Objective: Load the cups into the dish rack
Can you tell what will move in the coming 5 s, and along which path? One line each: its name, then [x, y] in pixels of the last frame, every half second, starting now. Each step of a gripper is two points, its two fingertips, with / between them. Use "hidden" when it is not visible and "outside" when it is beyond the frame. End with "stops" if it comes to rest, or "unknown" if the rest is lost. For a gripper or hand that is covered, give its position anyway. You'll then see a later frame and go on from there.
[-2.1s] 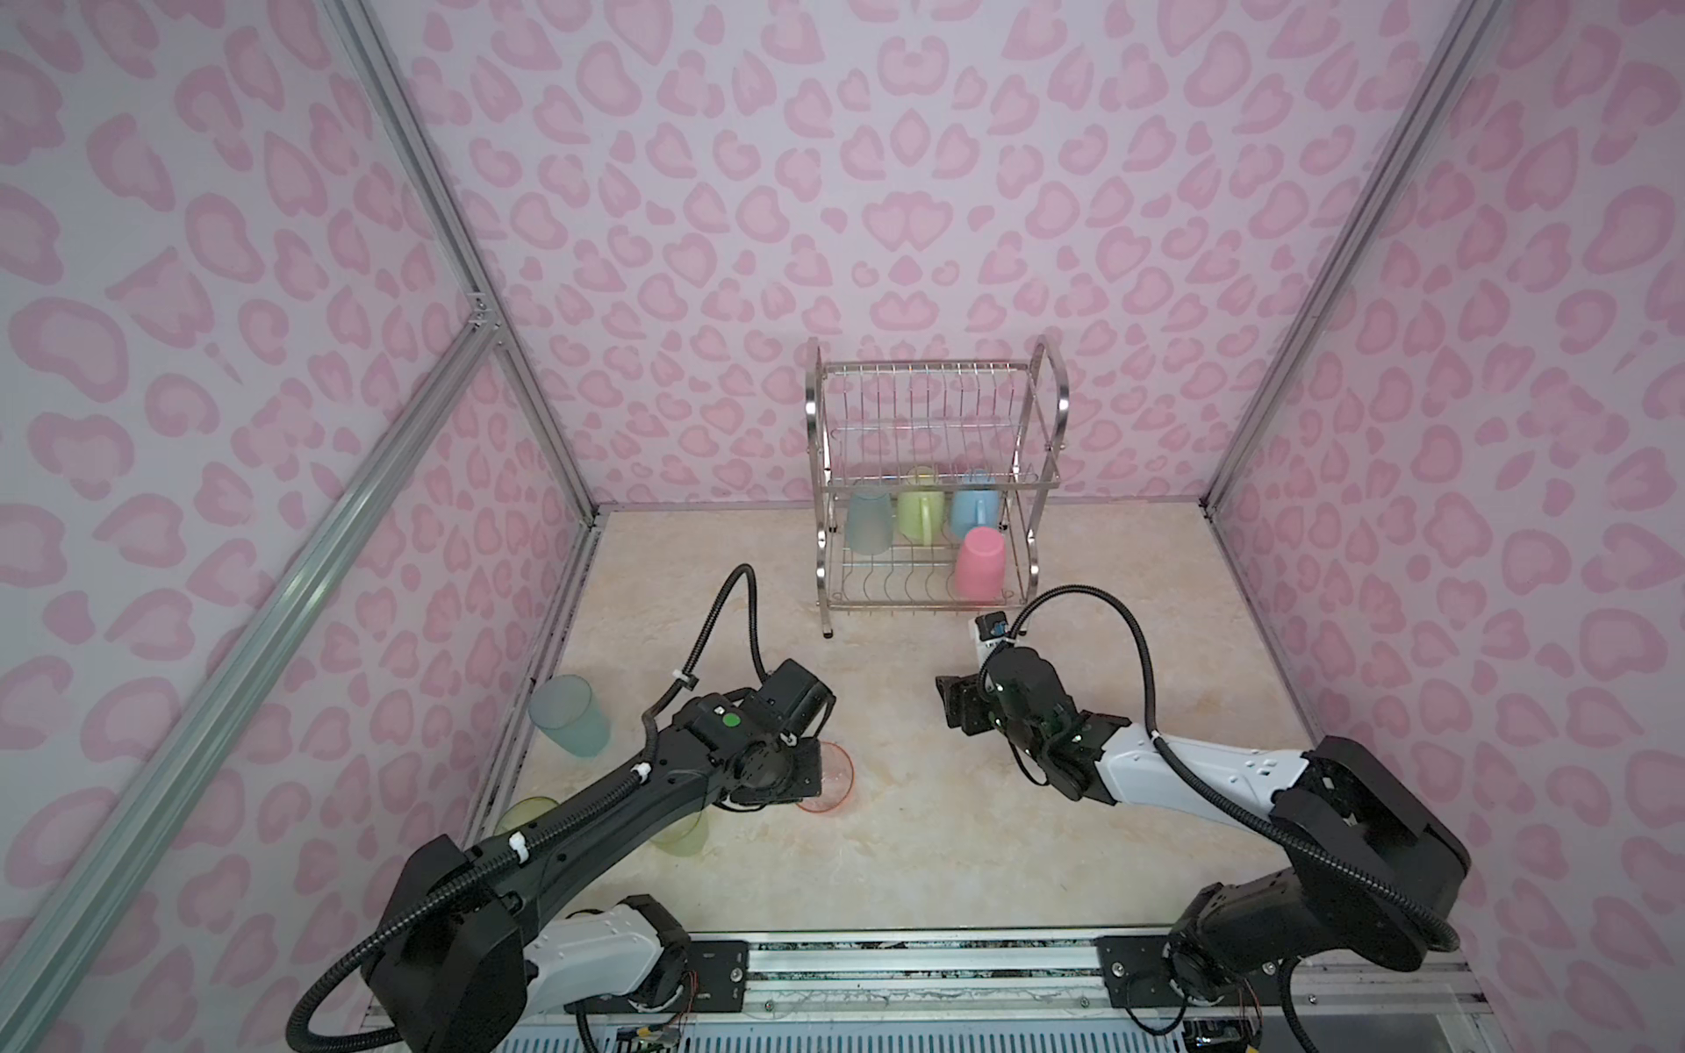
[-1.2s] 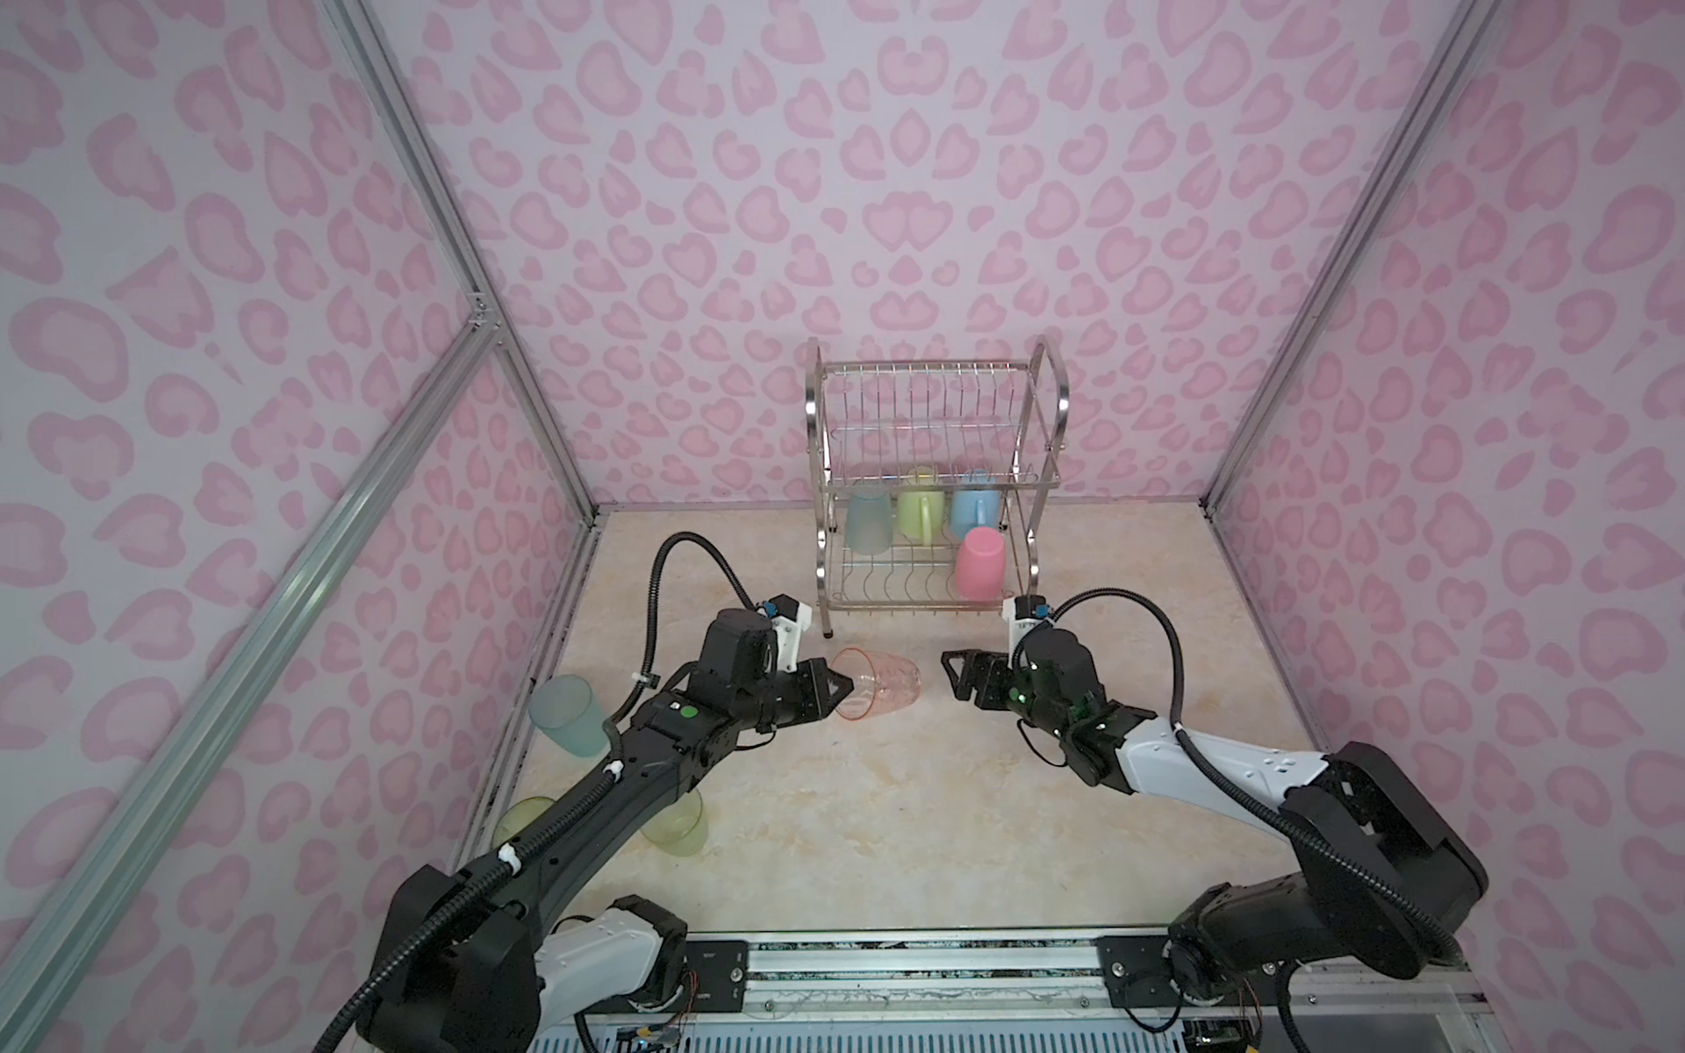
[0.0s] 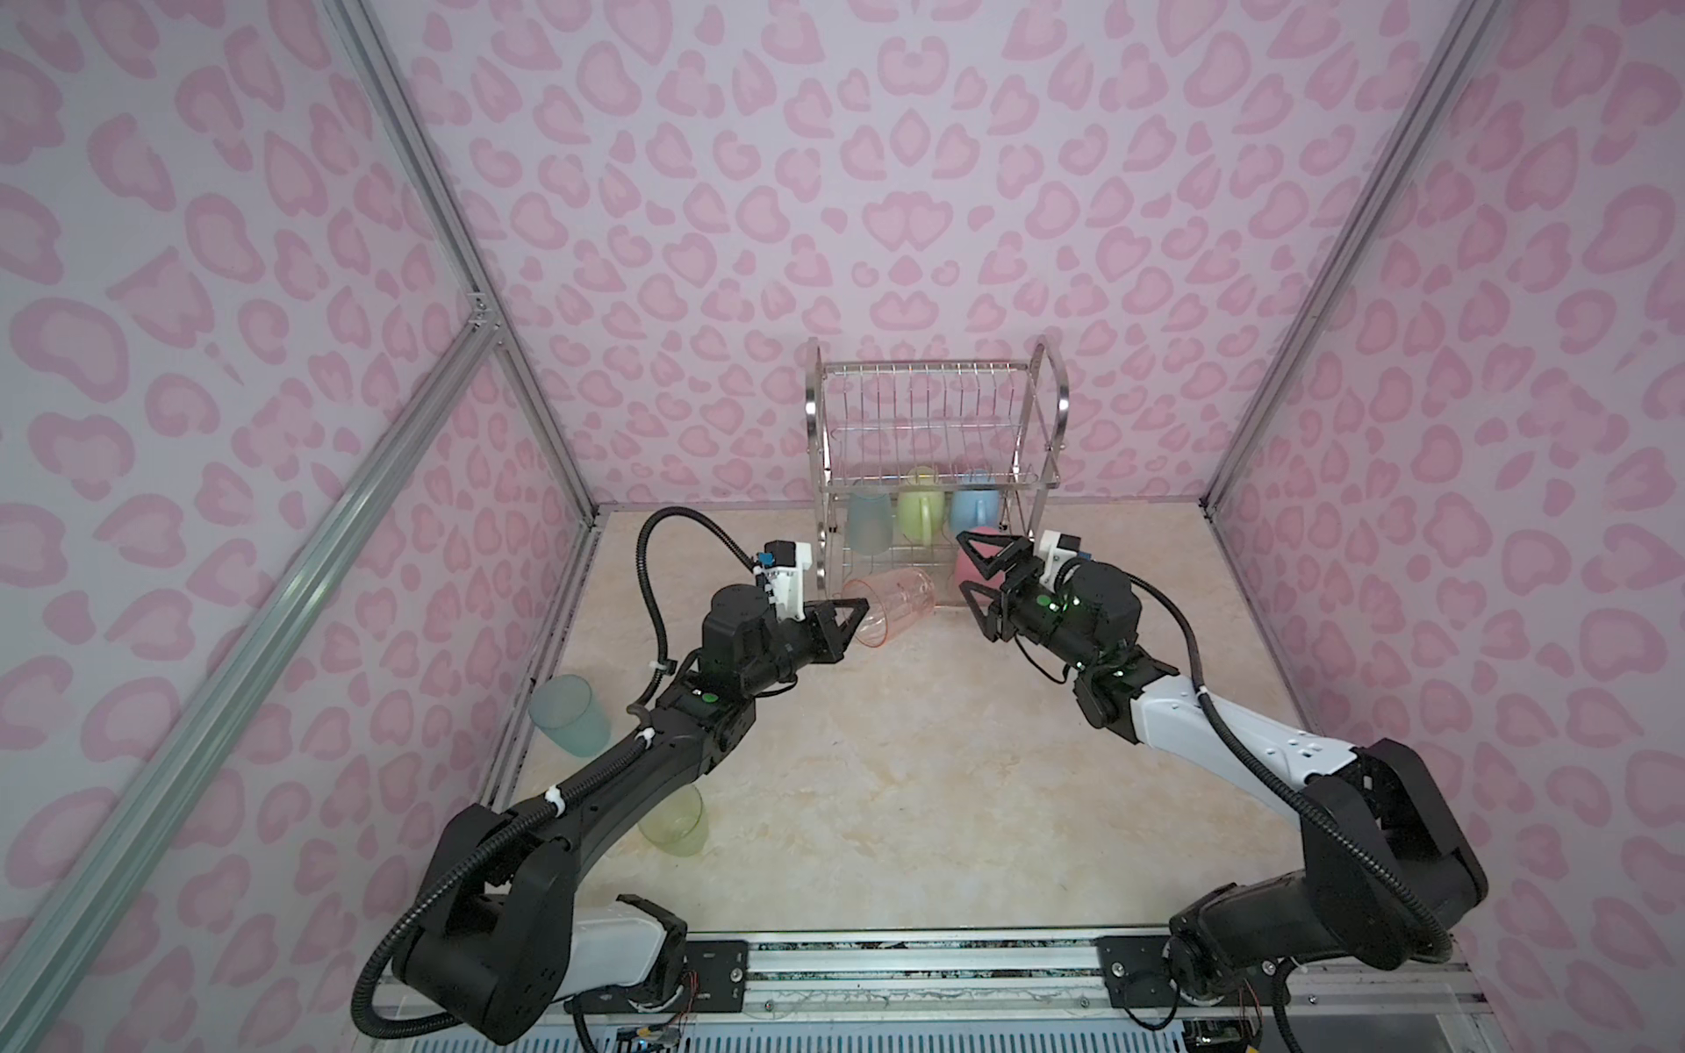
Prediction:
translucent pink cup: [893, 603] [898, 590] [898, 587] [899, 587] [904, 586] [916, 582] [938, 584] [939, 580] [926, 574] [919, 569] hidden
robot's left gripper: [864, 604]/[868, 604] [872, 591]/[874, 591] [876, 587]/[879, 587] [874, 587]/[883, 586] [863, 587]/[883, 585] [848, 600]/[877, 595] [829, 615]/[869, 603] [793, 641]/[845, 620] [781, 649]/[835, 627] stops
robot's right gripper: [960, 537]/[961, 582] [930, 535]/[931, 584] [906, 549]/[908, 592] [905, 553]/[907, 591] [916, 550]/[923, 583] [940, 547]/[960, 572] [936, 564]/[973, 574] [917, 577]/[960, 577] [897, 570]/[940, 565] [887, 555]/[930, 550] [904, 537]/[945, 534]

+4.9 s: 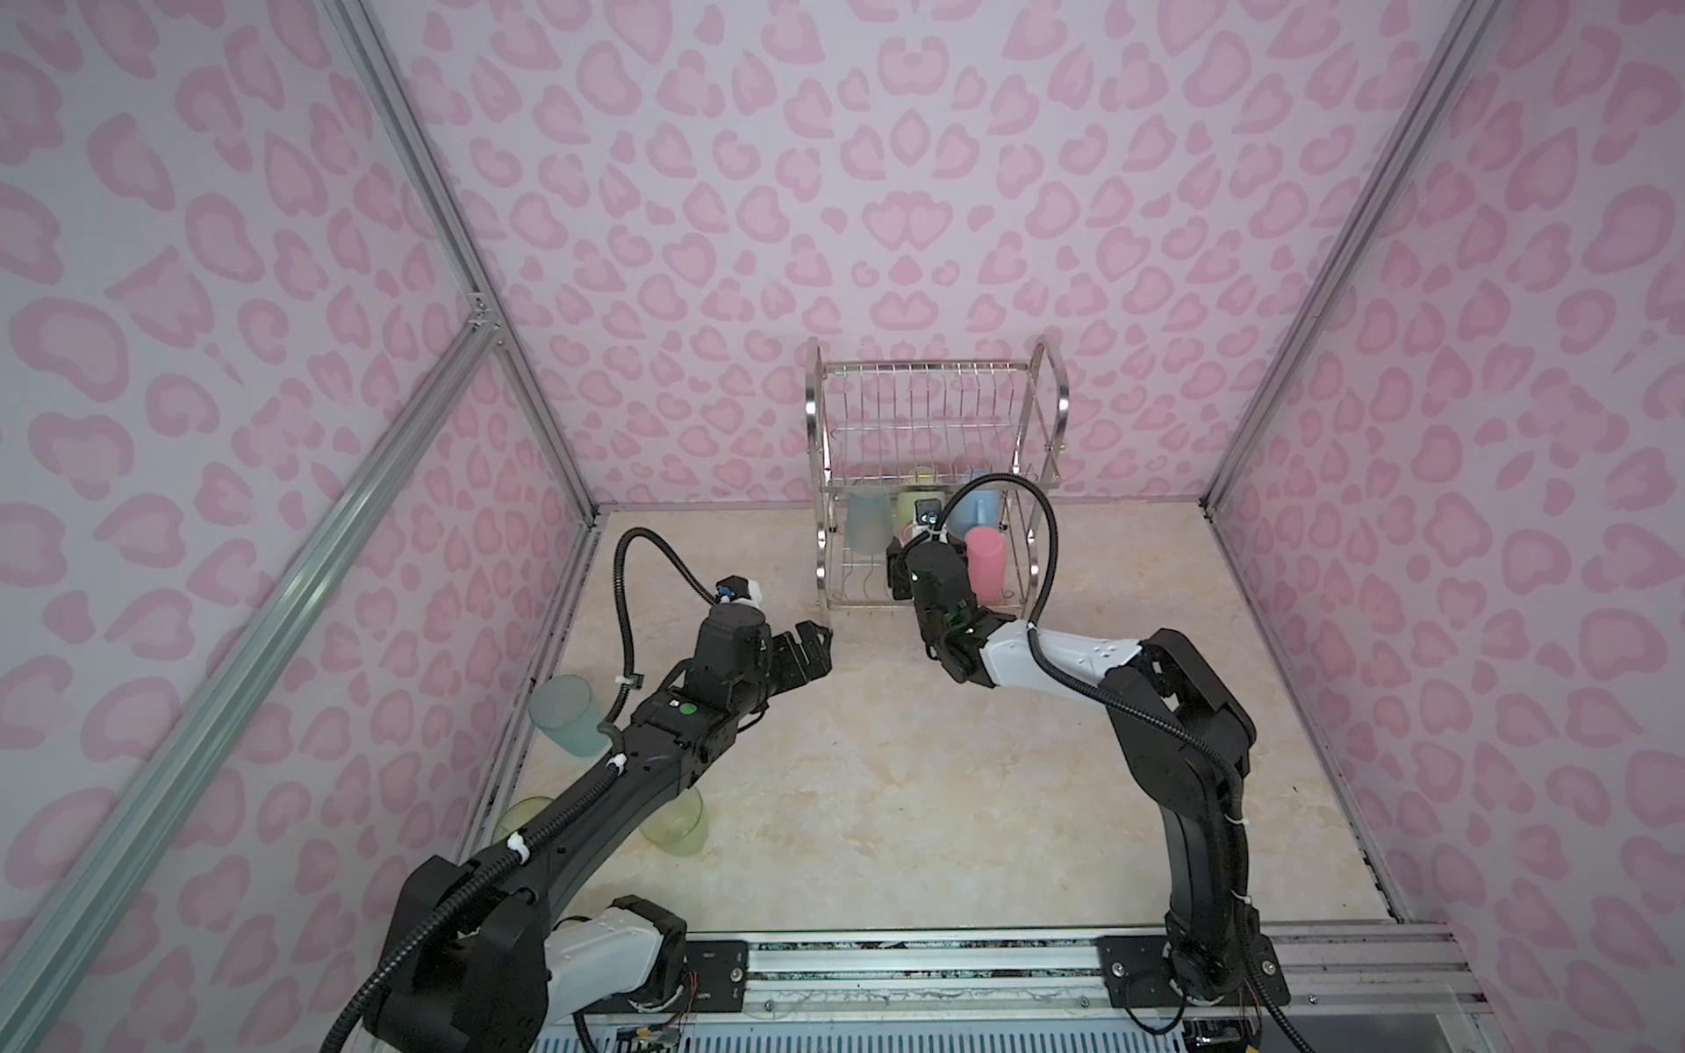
robot's left gripper: [771, 654]/[828, 633] [773, 655]/[829, 635] [772, 655]/[829, 635] [772, 655]/[829, 635] [766, 655]/[824, 634] [759, 660]/[819, 638] [742, 676]/[805, 653] [725, 700]/[787, 672] [703, 741]/[761, 711] [677, 804]/[732, 772] [701, 806]/[730, 790]
robot's right gripper: [898, 539]/[940, 535] [906, 536]/[947, 534] [907, 542]/[947, 541] [897, 548]/[954, 545] [886, 572]/[947, 564] [875, 613]/[935, 595] [865, 659]/[916, 633] [881, 681]/[928, 653] [917, 673]/[967, 649] stops

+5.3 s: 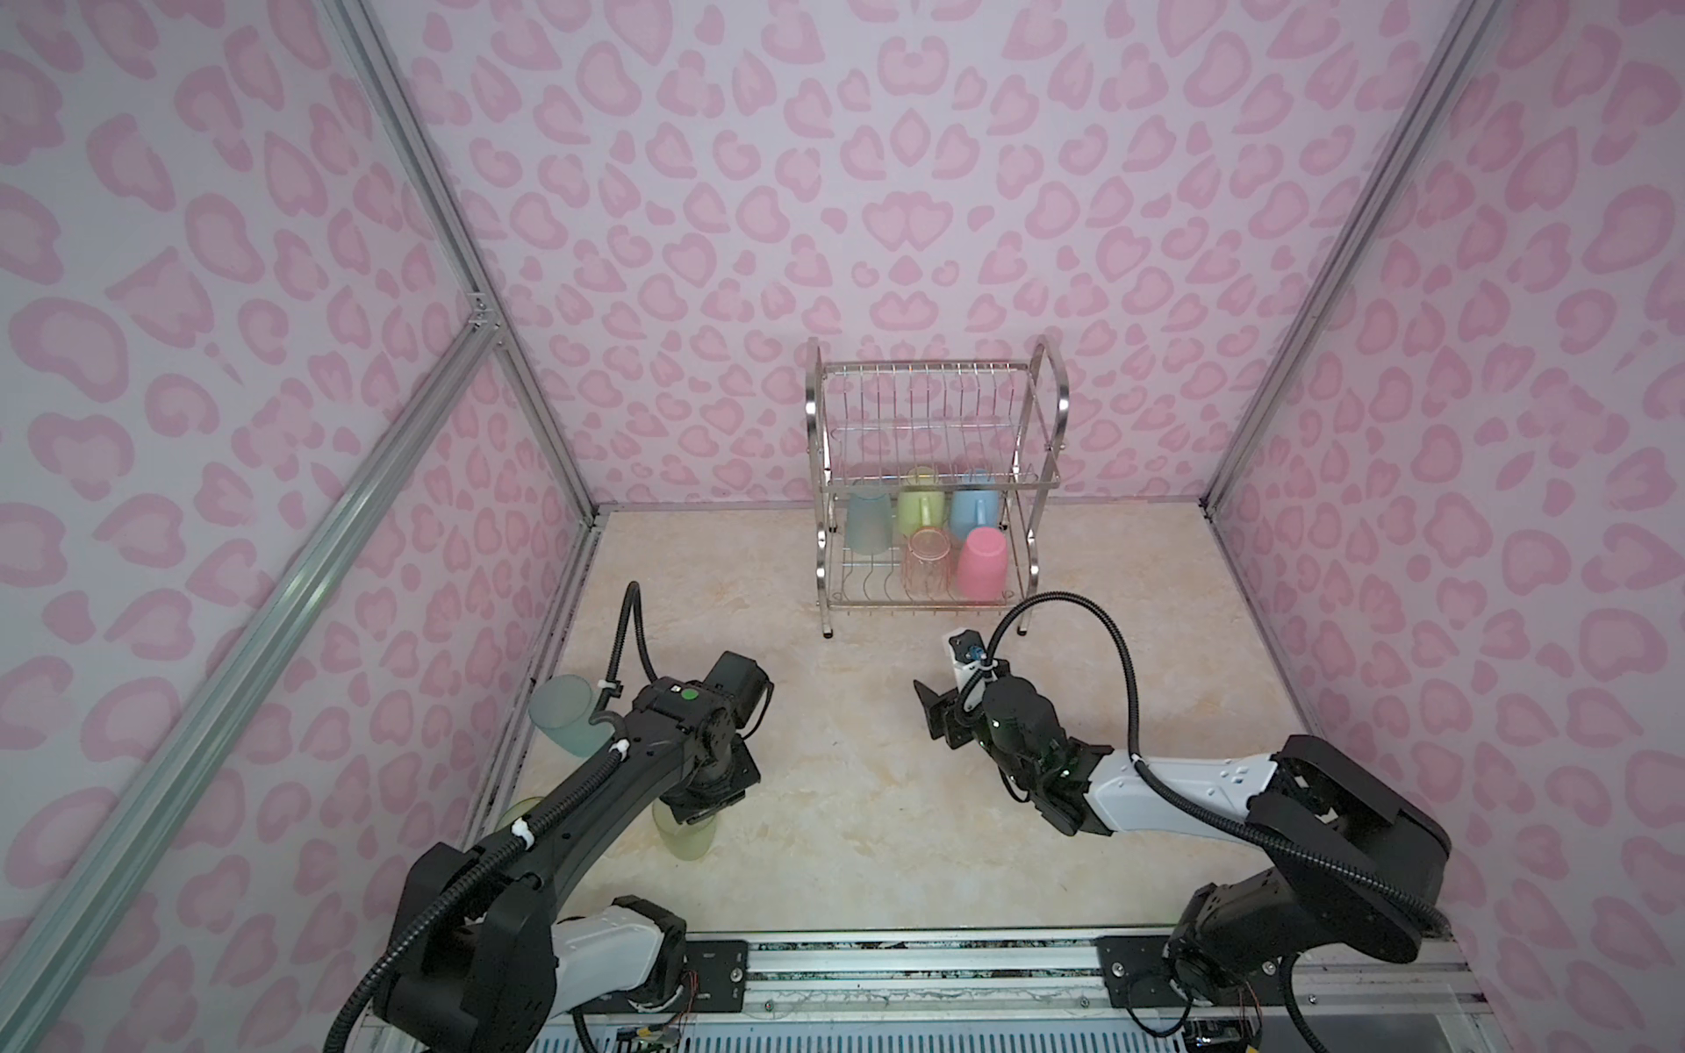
translucent yellow-green cup: [687, 821] [687, 819] [742, 753] [816, 670] [856, 615] [879, 584] [896, 582] stops
robot's left gripper: [711, 805]/[722, 799] [713, 803]/[718, 801] [760, 744]/[765, 742] [834, 665]/[838, 663] [867, 597]/[870, 596] [874, 580]/[876, 579] [891, 579]/[893, 578] [904, 582]/[906, 580] [903, 582]/[905, 581] [893, 590]/[906, 584] [861, 607]/[887, 594]
robot's right gripper: [917, 683]/[966, 660] [916, 684]/[964, 662] [914, 683]/[963, 661] [929, 640]/[978, 633] [952, 582]/[993, 599] [961, 557]/[986, 590] [934, 553]/[947, 593] [912, 547]/[920, 586] [909, 548]/[912, 579] [912, 552]/[919, 579] [919, 553]/[934, 575]

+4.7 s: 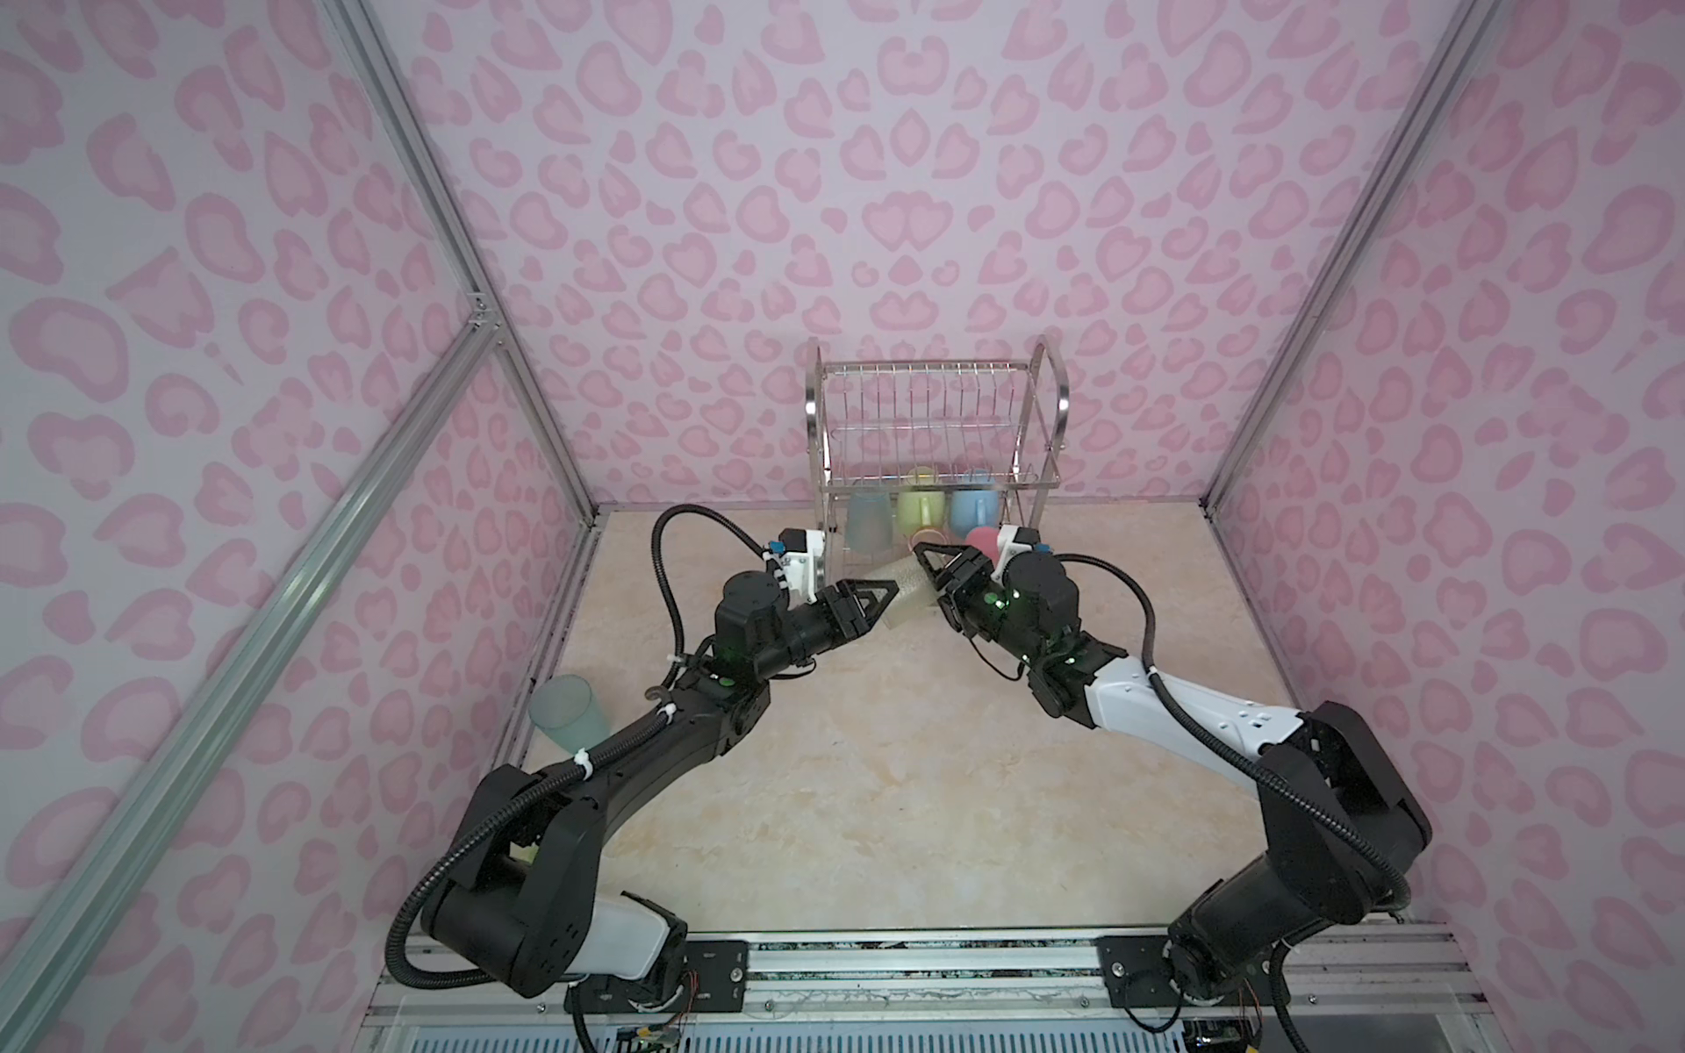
translucent yellow-green cup: [906, 587] [904, 588] [901, 583] [891, 579] [876, 574] [870, 567] stops
robot's left gripper: [881, 596]/[898, 588] [837, 613]/[872, 596] [783, 655]/[833, 625] [759, 673]/[813, 640] [749, 679]/[804, 646] stops
robot's right gripper: [918, 549]/[928, 575] [915, 556]/[936, 574] [888, 566]/[922, 572] [866, 562]/[903, 560] [850, 550]/[888, 544] [845, 543]/[883, 537] [844, 532]/[881, 528] [839, 539]/[876, 534] [843, 543]/[879, 539] [838, 546]/[886, 540] [839, 538]/[894, 532]

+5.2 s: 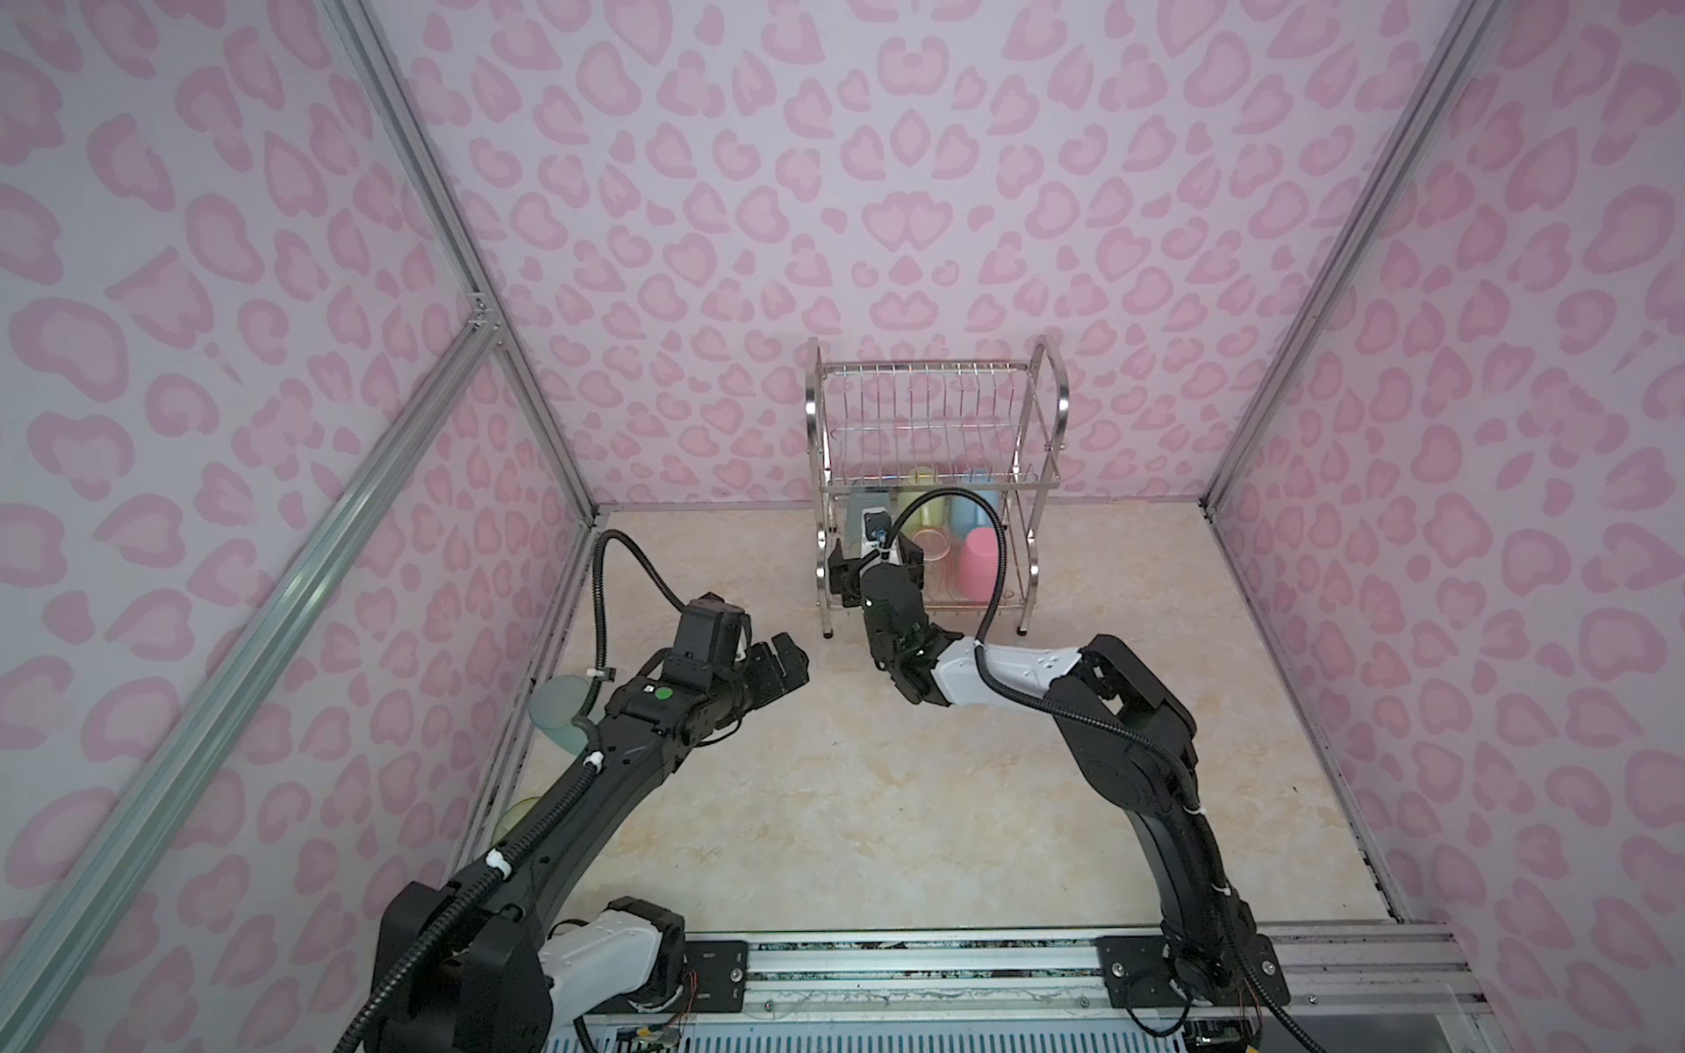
translucent teal cup: [569, 713] [569, 713] [569, 713] hidden hidden hidden [569, 713] [573, 713] [587, 702] [632, 674] [726, 641]
robot's left gripper: [749, 688]/[805, 658] [742, 687]/[800, 656] [702, 676]/[765, 645] [630, 675]/[690, 644] [566, 690]/[617, 654] [563, 694]/[604, 664] [576, 686]/[601, 669] [586, 691]/[597, 683] [593, 688]/[596, 685] [653, 659]/[657, 657] [745, 622]/[749, 620]
robot's right gripper: [841, 540]/[897, 534] [873, 569]/[931, 561] [880, 627]/[928, 607] [864, 675]/[899, 644] [862, 691]/[888, 663] [852, 703]/[876, 672] [851, 705]/[873, 673] [851, 706]/[874, 674] [852, 704]/[875, 673] [857, 698]/[882, 669] [880, 667]/[910, 648]

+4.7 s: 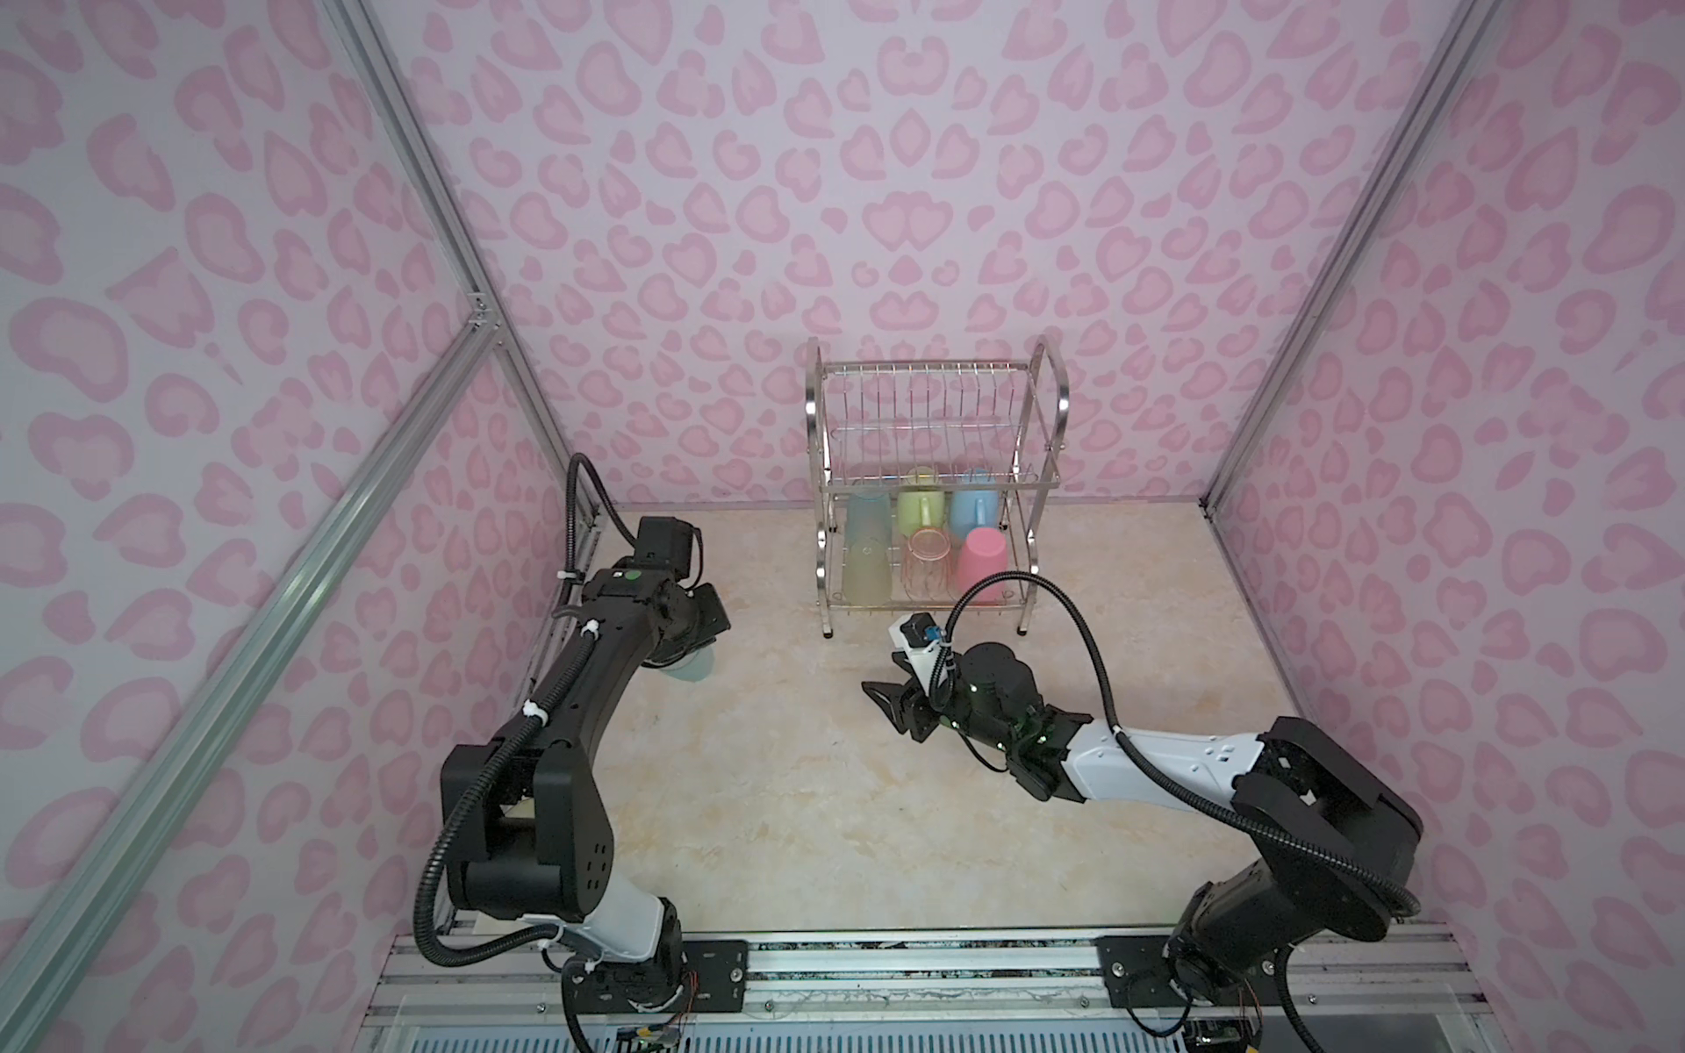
translucent teal cup: [679, 648] [766, 634] [861, 621] [914, 594] [958, 579] [996, 571] [1033, 564] [1039, 568] [1049, 571] [1016, 557] [1016, 503]
robot's left gripper: [701, 634]/[705, 632] [786, 624]/[790, 623] [863, 616]/[866, 616] [919, 592]/[921, 592] [955, 568]/[957, 568] [1008, 557]/[1011, 557] [1035, 561]/[1037, 561] [1040, 566]/[1043, 565] [991, 567]/[1019, 569] [887, 575]/[927, 571] [811, 601]/[864, 598]
robot's right gripper: [864, 685]/[892, 659] [890, 657]/[922, 642] [921, 633]/[955, 633] [1001, 604]/[1025, 624] [1054, 580]/[1063, 614] [1067, 550]/[1059, 590] [1068, 529]/[1057, 567] [1067, 525]/[1061, 555] [1077, 521]/[1090, 543] [1010, 522]/[1043, 523] [993, 464]/[1037, 459]

